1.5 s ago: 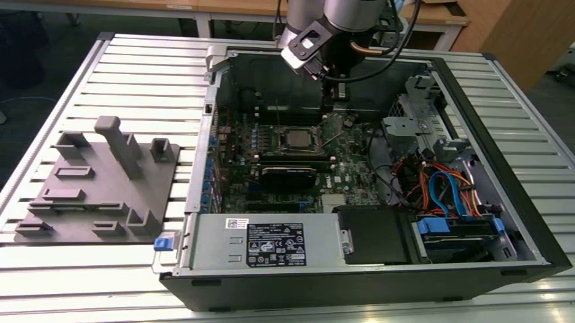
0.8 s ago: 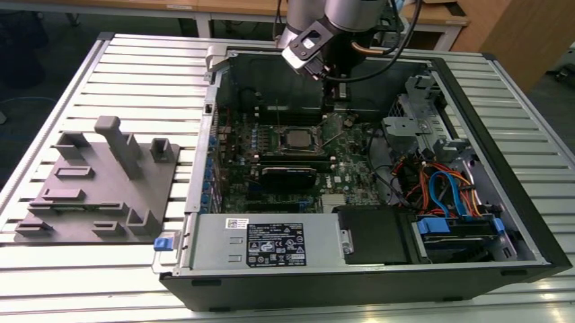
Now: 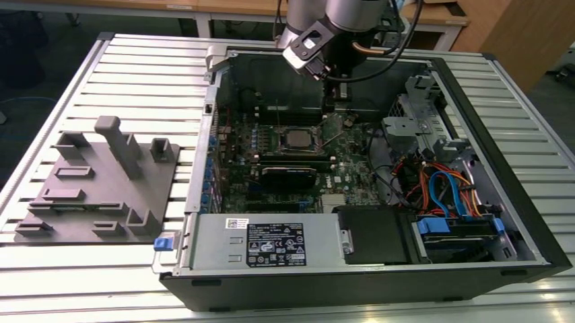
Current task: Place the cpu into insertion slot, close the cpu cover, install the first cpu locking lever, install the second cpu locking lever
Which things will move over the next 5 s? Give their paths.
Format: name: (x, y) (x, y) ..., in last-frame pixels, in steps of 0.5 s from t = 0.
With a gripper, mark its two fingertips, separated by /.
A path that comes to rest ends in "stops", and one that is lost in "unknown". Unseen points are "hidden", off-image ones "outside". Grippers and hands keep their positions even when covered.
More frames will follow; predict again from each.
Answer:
gripper: (325, 116)/(325, 116) (325, 116)/(325, 116) (326, 116)/(326, 116) (326, 116)/(326, 116) (326, 116)/(326, 116) (327, 117)/(327, 116) (330, 118)/(330, 118) (335, 119)/(335, 119) (339, 121)/(339, 120) (341, 123)/(341, 123) (343, 124)/(343, 124)

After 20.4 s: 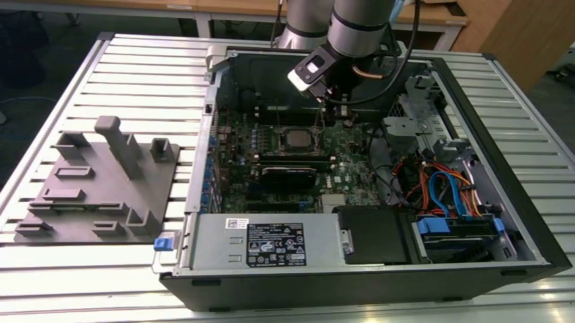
metal cpu socket cover: (316, 126) (315, 126) (314, 126) (299, 138) stops
gripper: (326, 129)/(326, 129) (325, 129)/(325, 129) (325, 129)/(325, 129) (324, 129)/(324, 129) (324, 129)/(324, 129) (324, 129)/(324, 129) (320, 130)/(319, 129) (310, 131)/(310, 131) (305, 134)/(304, 134) (297, 137)/(297, 136) (291, 139)/(291, 139)

